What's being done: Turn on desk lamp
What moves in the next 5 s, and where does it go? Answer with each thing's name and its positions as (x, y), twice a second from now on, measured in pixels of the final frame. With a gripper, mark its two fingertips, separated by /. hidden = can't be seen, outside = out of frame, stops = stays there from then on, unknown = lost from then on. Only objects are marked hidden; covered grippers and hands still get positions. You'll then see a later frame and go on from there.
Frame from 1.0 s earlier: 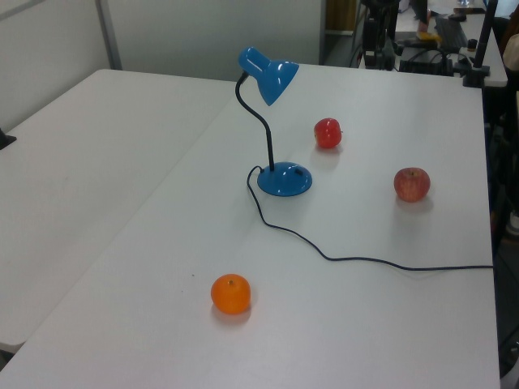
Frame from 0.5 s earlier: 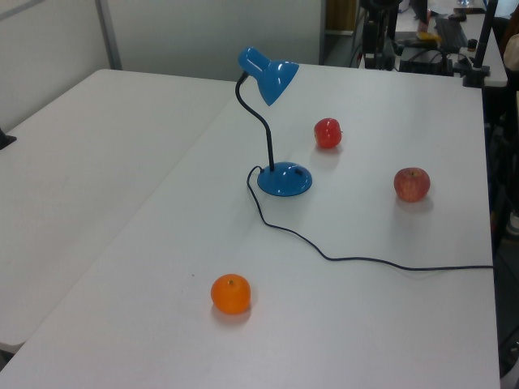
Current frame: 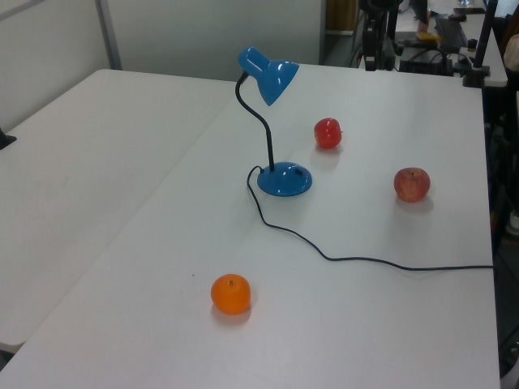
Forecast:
black robot gripper: (370, 70)/(371, 66) (373, 75)/(374, 72) (354, 122)/(355, 119) (324, 155)/(325, 152) (303, 168)/(304, 166) (298, 169)/(299, 167) (295, 169)/(296, 167) (295, 169)/(297, 167) (311, 165)/(312, 162) (345, 139)/(346, 136) (369, 94)/(370, 91)

